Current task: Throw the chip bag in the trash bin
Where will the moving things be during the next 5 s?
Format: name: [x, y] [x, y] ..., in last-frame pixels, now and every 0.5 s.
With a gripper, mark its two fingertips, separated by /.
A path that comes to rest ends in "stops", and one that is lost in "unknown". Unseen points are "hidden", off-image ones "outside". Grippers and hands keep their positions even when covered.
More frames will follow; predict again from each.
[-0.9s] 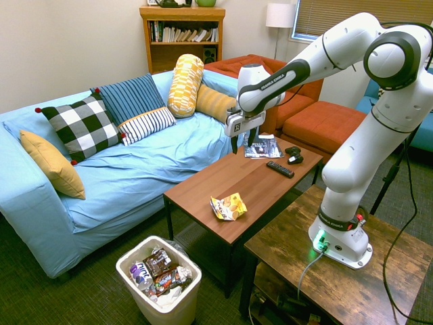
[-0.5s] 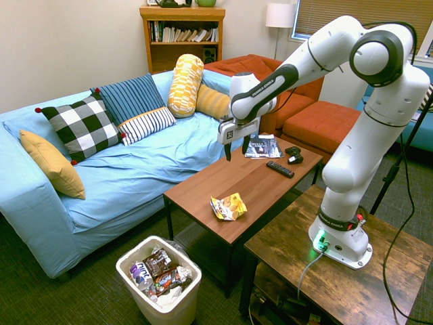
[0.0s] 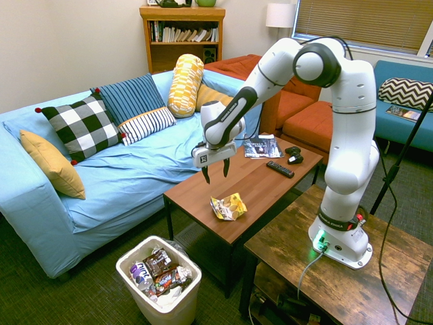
yellow chip bag: [229, 207] [229, 207] [229, 207] [228, 206] [228, 206] [228, 204] [226, 200] [202, 202] [177, 226] [163, 243] [157, 250]
robot gripper: [208, 183]/[225, 177] [203, 200]/[219, 193] [208, 207]/[223, 200] [209, 210]/[224, 204] [213, 209]/[222, 205] [215, 207]/[219, 204] [212, 200]/[214, 199] [185, 205]/[188, 203] [159, 232]/[162, 229] [147, 248]/[152, 243] [145, 249]/[152, 241]

